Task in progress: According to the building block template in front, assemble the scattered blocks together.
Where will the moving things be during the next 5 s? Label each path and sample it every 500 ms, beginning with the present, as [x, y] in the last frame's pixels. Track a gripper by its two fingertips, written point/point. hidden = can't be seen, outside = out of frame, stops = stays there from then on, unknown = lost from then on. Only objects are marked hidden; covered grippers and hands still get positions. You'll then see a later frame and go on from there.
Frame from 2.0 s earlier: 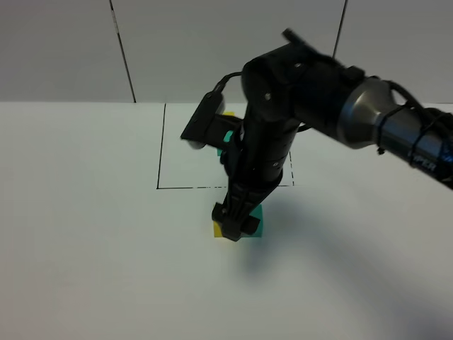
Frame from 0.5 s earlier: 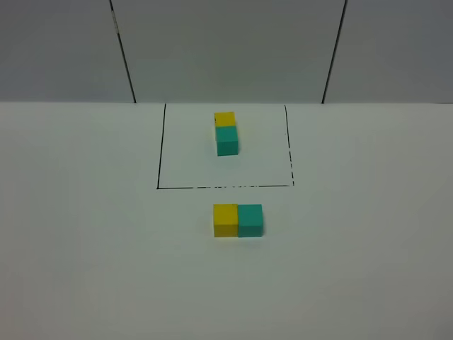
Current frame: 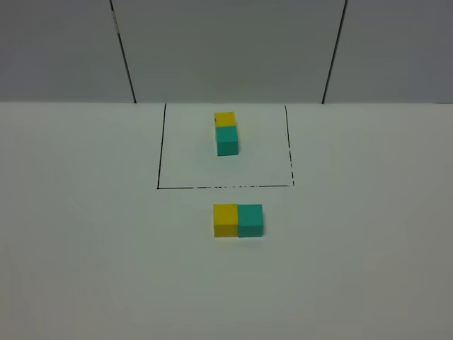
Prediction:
black robot gripper: outside outside outside [417, 235]/[443, 190] [326, 283]/[326, 224] [275, 265]/[274, 208] [261, 247]/[263, 194] [247, 230]/[251, 179] [252, 224]/[255, 174] [240, 245]/[246, 194] [236, 251]/[243, 199]

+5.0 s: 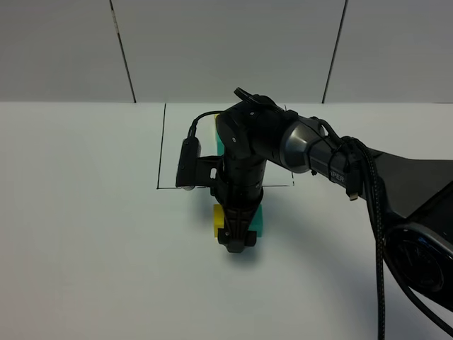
teal block: [250, 220] [250, 220] [250, 220] [250, 220] [250, 220] [250, 220] [249, 223] [249, 227] [251, 233] [242, 221] [230, 222]
black robot gripper: [236, 251]/[243, 199] [237, 252]/[243, 200] [238, 253]/[242, 202] [239, 254]/[242, 203] [237, 248]/[240, 207] [237, 240]/[239, 214] [236, 241]/[239, 216] [233, 242]/[239, 219] [231, 241]/[248, 221] [221, 224]/[247, 209] [211, 219]/[246, 215]

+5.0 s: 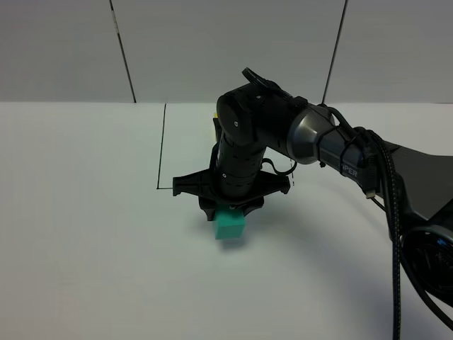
teal block: [230, 222] [228, 220] [232, 232] [241, 238] [241, 234] [240, 233] [238, 234] [236, 236] stops
black robot gripper: [211, 219]/[246, 215] [211, 218]/[244, 215] [215, 229]/[246, 226] [225, 236]/[254, 232] [224, 232]/[254, 228] [224, 231]/[253, 227] [214, 234]/[255, 231] [204, 238]/[256, 235] [195, 239]/[257, 237] [189, 225]/[254, 224] [215, 190]/[278, 191]

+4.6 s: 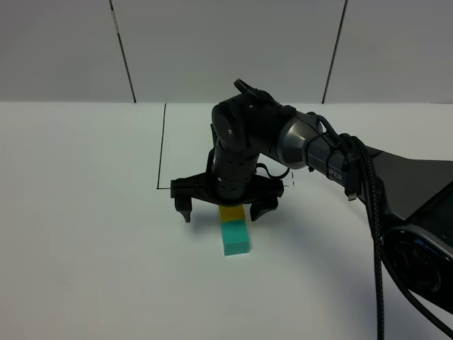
black robot gripper: [188, 222]/[253, 220] [226, 178]/[288, 180] [255, 144]/[316, 149] outside outside outside outside outside outside outside outside

